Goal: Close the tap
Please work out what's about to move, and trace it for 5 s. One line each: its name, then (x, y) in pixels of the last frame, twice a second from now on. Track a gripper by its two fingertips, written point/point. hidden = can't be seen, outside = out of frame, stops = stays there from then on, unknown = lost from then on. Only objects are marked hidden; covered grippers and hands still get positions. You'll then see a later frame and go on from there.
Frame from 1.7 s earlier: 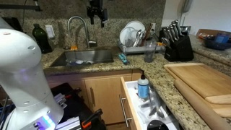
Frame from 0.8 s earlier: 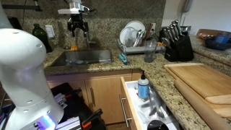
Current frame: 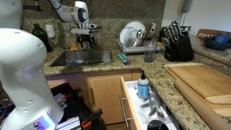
gripper: (92, 48)/(83, 47) (93, 49)/(84, 48) (94, 42)/(86, 41) (99, 41)/(91, 40) (100, 40)/(93, 38) (102, 41)/(96, 39) (102, 40)/(95, 38) stops

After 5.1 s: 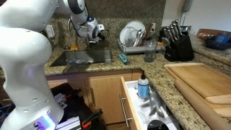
gripper: (103, 40)/(97, 37) (100, 44)/(95, 40) (102, 43)/(96, 40) (103, 42)/(97, 39) (102, 40)/(96, 37) (99, 42)/(94, 38) (95, 40)/(89, 36) (95, 40)/(89, 36) (103, 39)/(98, 35) (103, 39)/(98, 35) (102, 40)/(96, 37)

